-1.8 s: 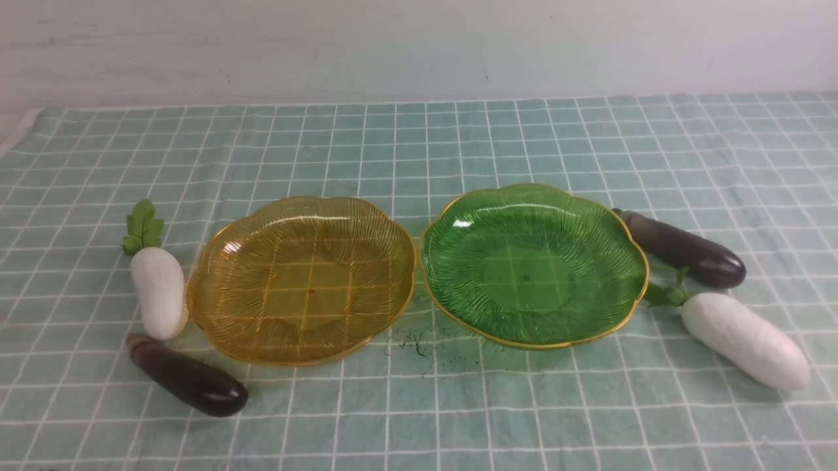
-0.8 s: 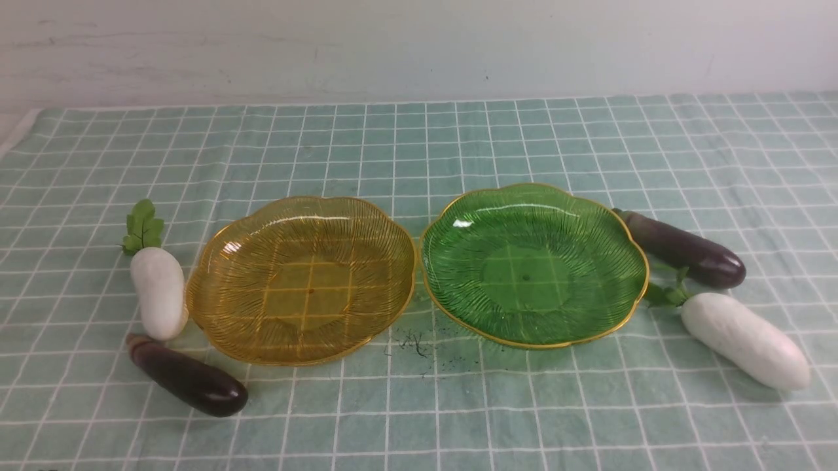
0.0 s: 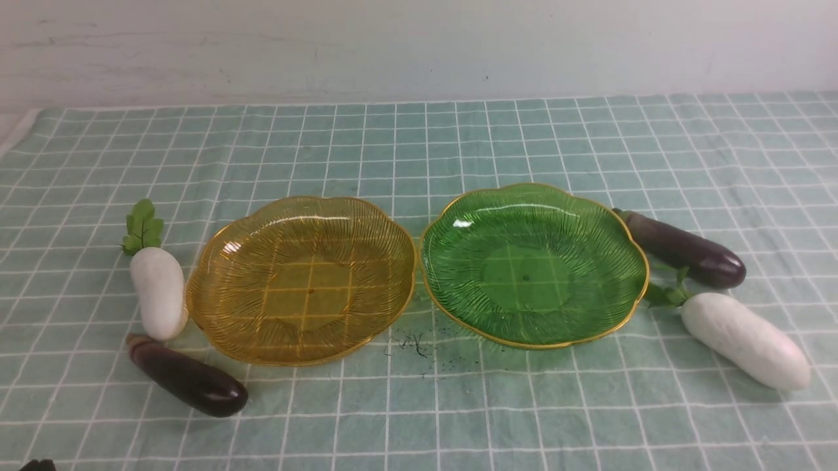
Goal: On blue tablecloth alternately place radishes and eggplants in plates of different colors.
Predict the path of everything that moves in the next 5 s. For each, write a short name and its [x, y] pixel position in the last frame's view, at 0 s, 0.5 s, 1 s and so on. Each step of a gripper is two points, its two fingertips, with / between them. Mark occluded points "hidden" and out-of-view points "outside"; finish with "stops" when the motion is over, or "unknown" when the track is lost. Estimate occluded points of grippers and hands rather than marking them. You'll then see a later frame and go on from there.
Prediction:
white radish with green leaves: [738, 336] [738, 336] [738, 336] [738, 336] [738, 336] [745, 329] [764, 311] [659, 250] [564, 253] [548, 278] [546, 277]
robot's left gripper: outside [93, 447]/[93, 447] [77, 412]/[77, 412] outside [294, 452]/[298, 451] [292, 453]/[301, 452] [292, 455]/[301, 454] [292, 454]/[301, 453] [287, 438]/[296, 436] [253, 413]/[281, 409] [116, 370]/[158, 352]
robot's right gripper: outside outside outside outside [788, 314]/[802, 312] [738, 357]/[792, 335] [755, 364]/[804, 347] [633, 252]/[679, 252] [551, 283]/[590, 276] [569, 264]/[626, 251] [672, 249]/[687, 246]

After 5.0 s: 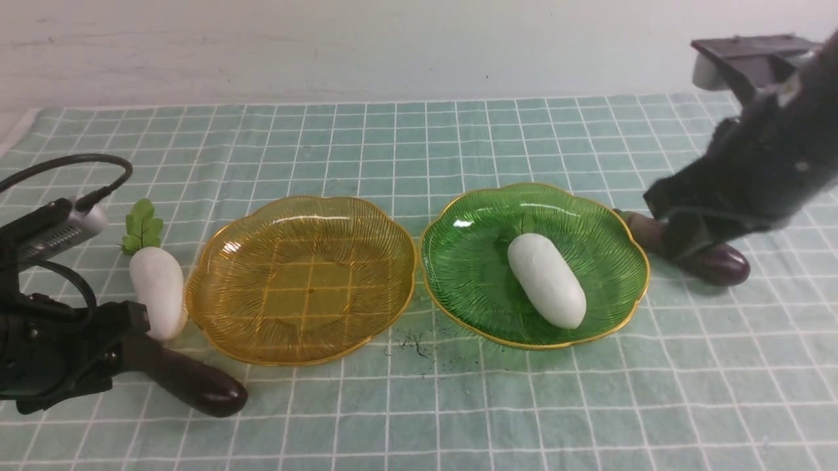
purple eggplant: [687, 250] [687, 250] [687, 250] [687, 250] [687, 250] [687, 250] [687, 250] [687, 250] [684, 219] [678, 168] [485, 211]
dark purple eggplant: [189, 377] [189, 377] [189, 377] [187, 372] [178, 375] [173, 381] stops
robot's left gripper: [116, 370]/[158, 352] [112, 366]/[159, 343] [137, 392]/[187, 354] [147, 392]/[192, 349] [147, 390]/[185, 356] [147, 390]/[179, 364] stops
robot's right gripper: [672, 249]/[687, 246] [793, 396]/[794, 395] [784, 379]/[785, 379] [783, 378]/[784, 377] [783, 378]/[784, 377] [779, 366]/[780, 366] [748, 245]/[756, 243] [686, 246]/[732, 228] [685, 261]/[723, 238] [692, 209]/[725, 199] [400, 228]/[425, 220]

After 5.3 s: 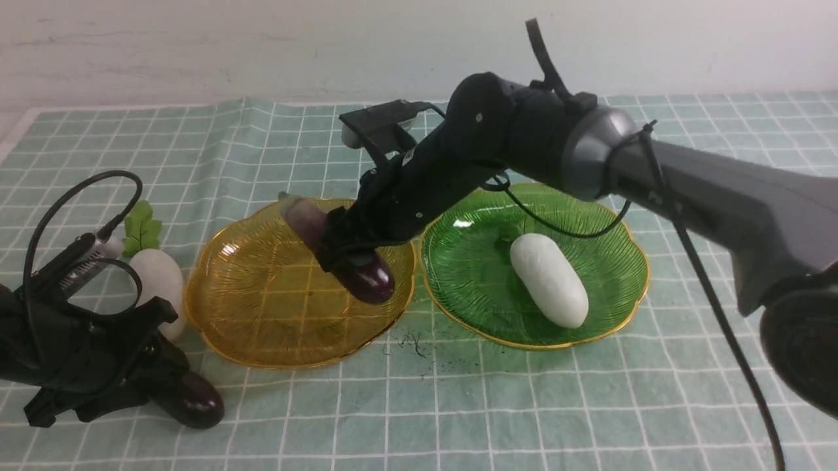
purple eggplant: [340, 251] [270, 293] stops
dark purple eggplant: [173, 383] [166, 387] [234, 328] [301, 270] [354, 273] [368, 277] stops
white radish with green leaves: [155, 277] [152, 279] [151, 279] [151, 280] [151, 280] [150, 280] [135, 278] [121, 275] [219, 173] [459, 234] [507, 257]
robot's left gripper: [149, 393]/[181, 367] [147, 380]/[182, 362] [168, 244]/[205, 231] [298, 239]/[330, 233] [244, 189]/[296, 182] [123, 220]/[177, 211] [121, 263]/[177, 253] [114, 288]/[160, 285] [216, 168]/[256, 152] [492, 221]/[532, 210] [503, 239]/[549, 229]
robot's right gripper: [324, 259]/[356, 242] [332, 240]/[369, 227] [397, 119]/[398, 118] [540, 42]/[540, 42] [724, 261]/[724, 261] [718, 321]/[718, 320] [717, 327]/[717, 327] [712, 330]/[712, 330] [744, 312]/[744, 312] outside outside

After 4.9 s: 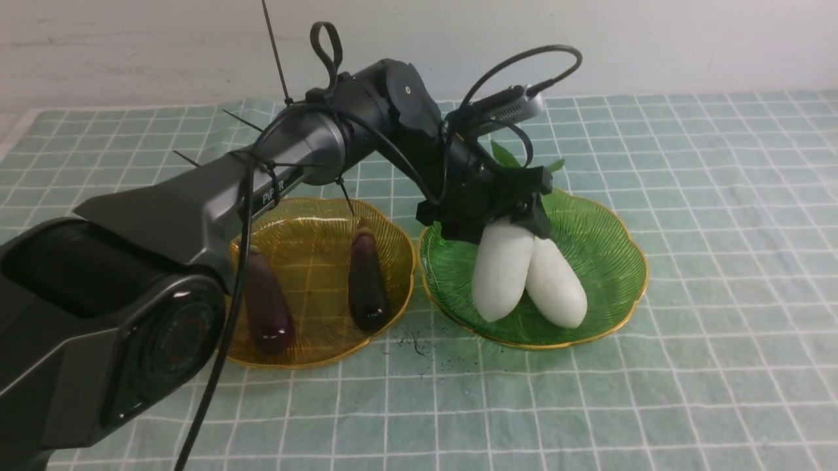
white radish with green leaves: [505, 254] [515, 271] [507, 275] stops
robot's left gripper: [506, 244]/[548, 235] [496, 209]/[545, 197] [448, 178]/[495, 165] [453, 145]/[455, 145] [432, 57]/[432, 57] [412, 0]/[412, 0] outside [18, 306]/[18, 306] [16, 363]/[16, 363] [36, 377]/[36, 377] [49, 437]/[49, 437]

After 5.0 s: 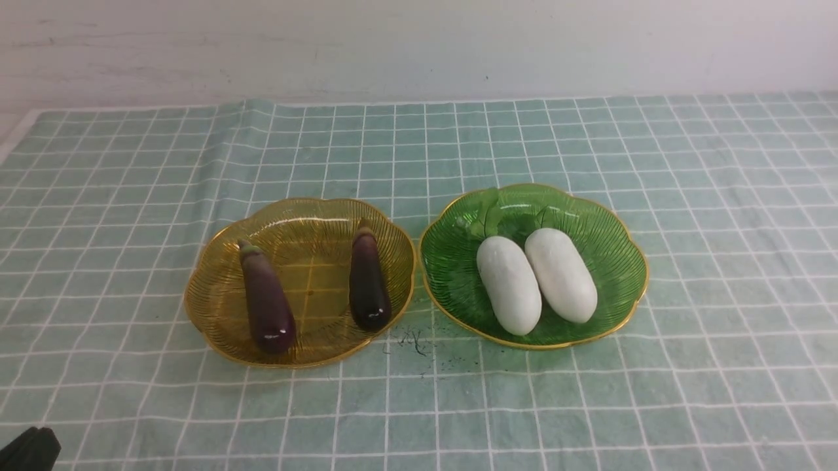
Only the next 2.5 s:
robot's left gripper: [49, 437]/[49, 437] outside outside stops

